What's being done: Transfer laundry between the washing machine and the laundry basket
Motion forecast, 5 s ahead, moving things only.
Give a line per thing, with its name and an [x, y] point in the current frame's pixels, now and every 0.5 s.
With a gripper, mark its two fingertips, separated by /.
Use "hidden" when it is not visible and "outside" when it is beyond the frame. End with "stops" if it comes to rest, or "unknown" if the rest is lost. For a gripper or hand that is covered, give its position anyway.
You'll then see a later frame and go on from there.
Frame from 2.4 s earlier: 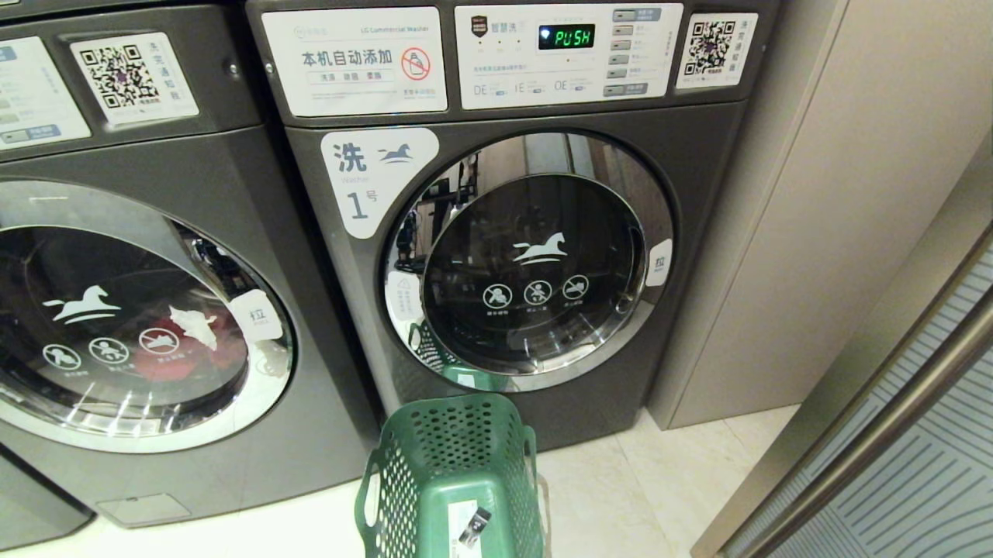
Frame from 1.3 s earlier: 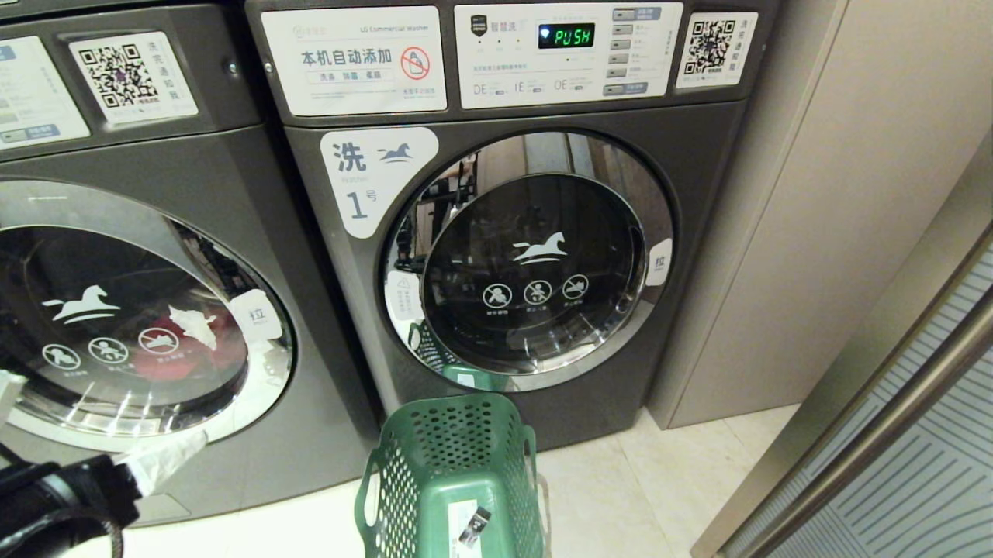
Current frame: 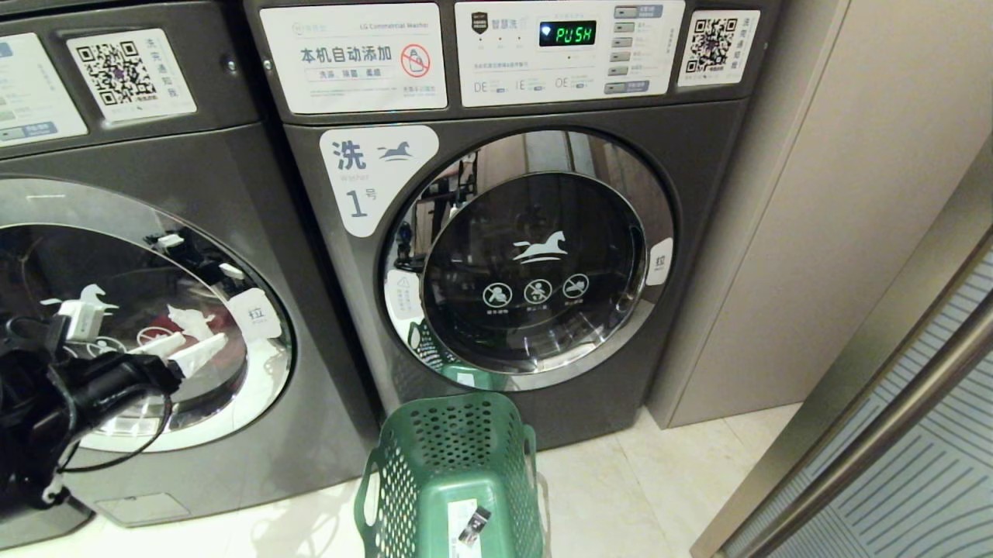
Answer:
robot's left gripper: [186, 331]/[231, 335] [209, 325]/[244, 336] [213, 324]/[249, 338] [215, 323]/[251, 337] [221, 322]/[257, 337] [231, 318]/[266, 333] [240, 314]/[274, 330] [245, 316]/[278, 332] [248, 312]/[281, 329] [260, 315]/[292, 333] [267, 314]/[298, 333]

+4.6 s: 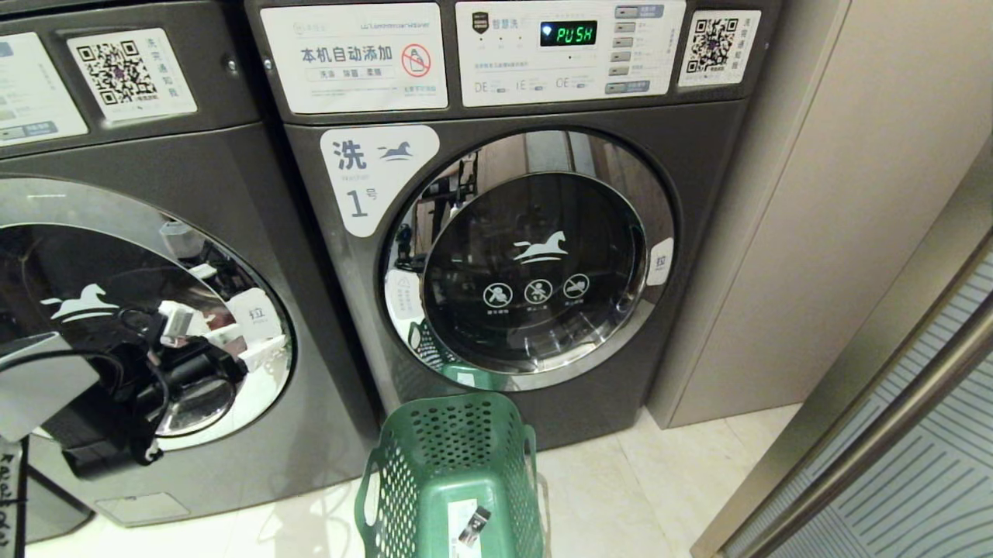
robot's left gripper: [262, 317]/[294, 336] [269, 314]/[299, 335] [280, 308]/[305, 329] [291, 307]/[317, 329] [290, 307]/[316, 329] [288, 306]/[315, 328] [288, 306]/[314, 327] [290, 306]/[313, 331] [299, 305]/[320, 333] [303, 314]/[321, 342] [308, 317]/[321, 348]

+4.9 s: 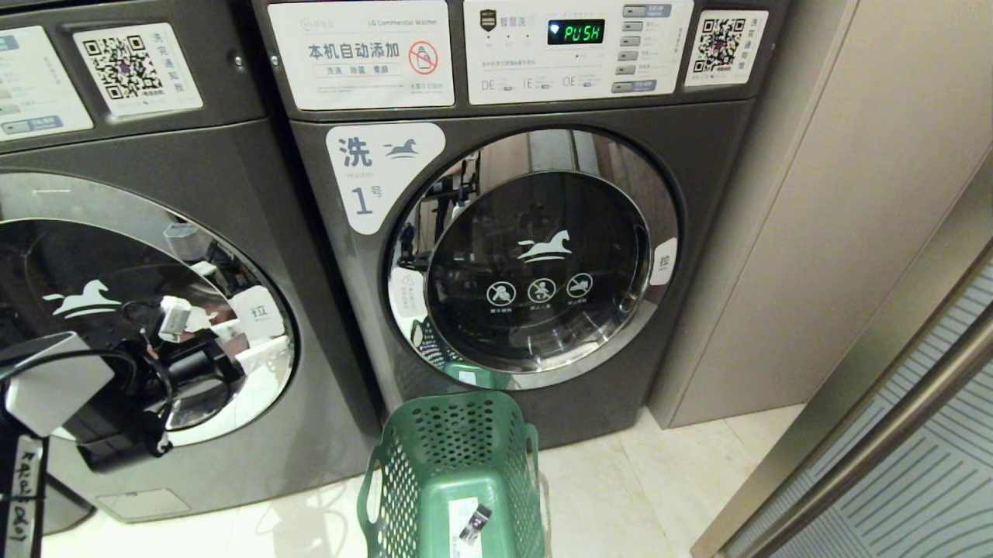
round glass washer door with chrome rim: [119, 310] [118, 310] [114, 316] [101, 327] [80, 357] [43, 420] [14, 465] [10, 473] [6, 481] [4, 462] [3, 431]
robot's left gripper: [307, 316]/[321, 348] [308, 317]/[321, 349] [300, 329]/[303, 367] [239, 333]/[245, 368] [69, 343]/[86, 378] outside stops

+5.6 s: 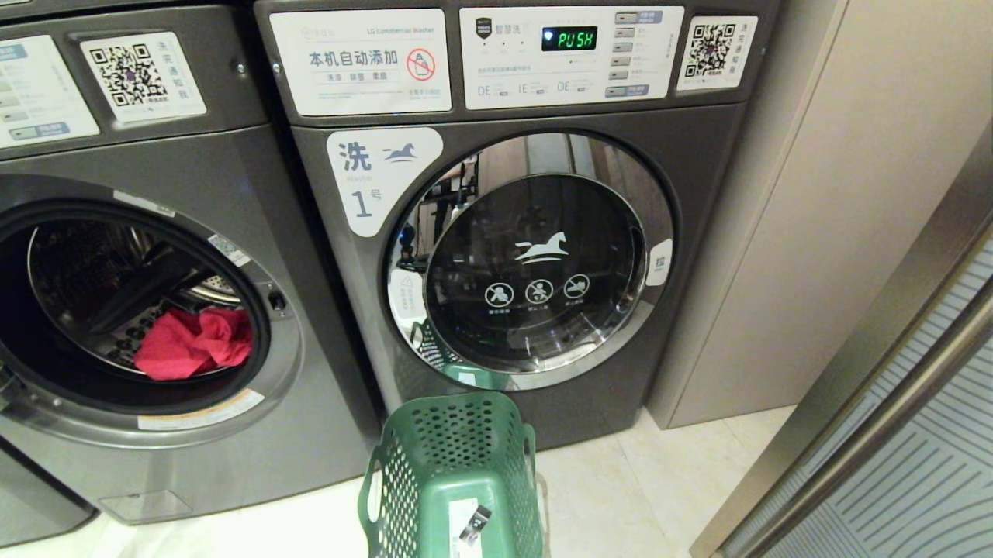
robot's left gripper: outside outside outside outside outside [4, 455]/[73, 453] outside outside stops

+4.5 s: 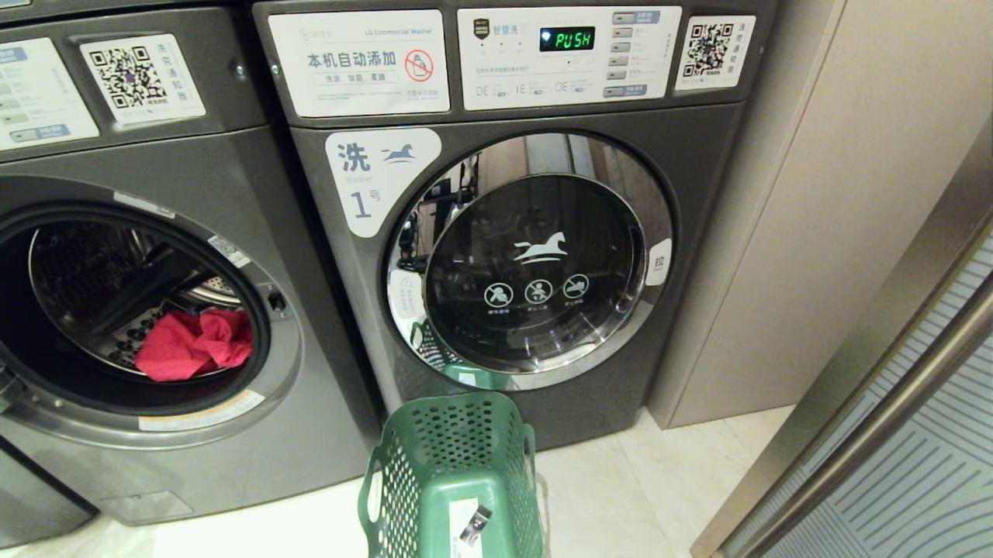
round glass washer door with chrome rim: [2, 395] [2, 395] [7, 388] [13, 380] [24, 383] [35, 385] [51, 388] [83, 391] [116, 392] [149, 391] [149, 391]

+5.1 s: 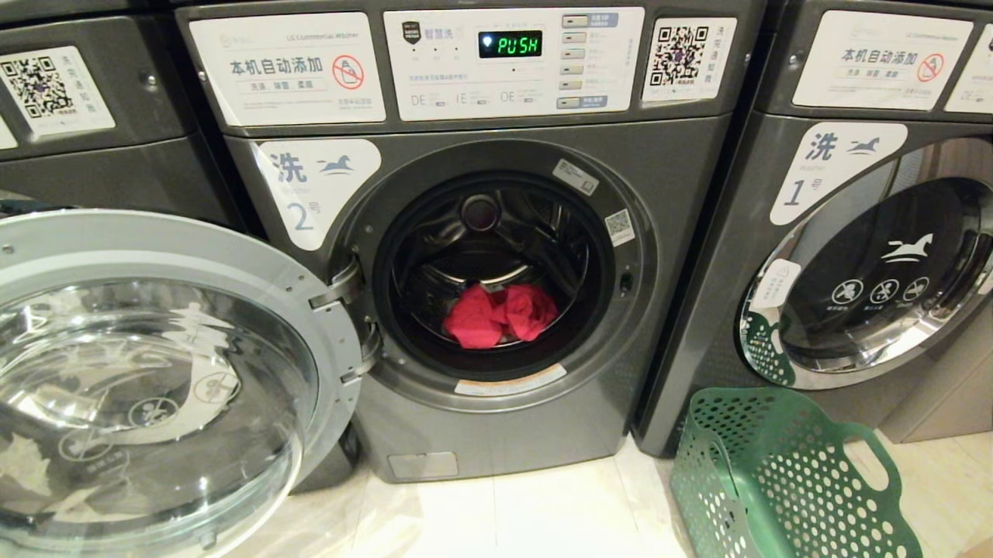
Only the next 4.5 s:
round glass washer door with chrome rim: [149, 391] [149, 391] [149, 391] [149, 391] [149, 391] [136, 388] [114, 383] [94, 378] [71, 370] [62, 369]

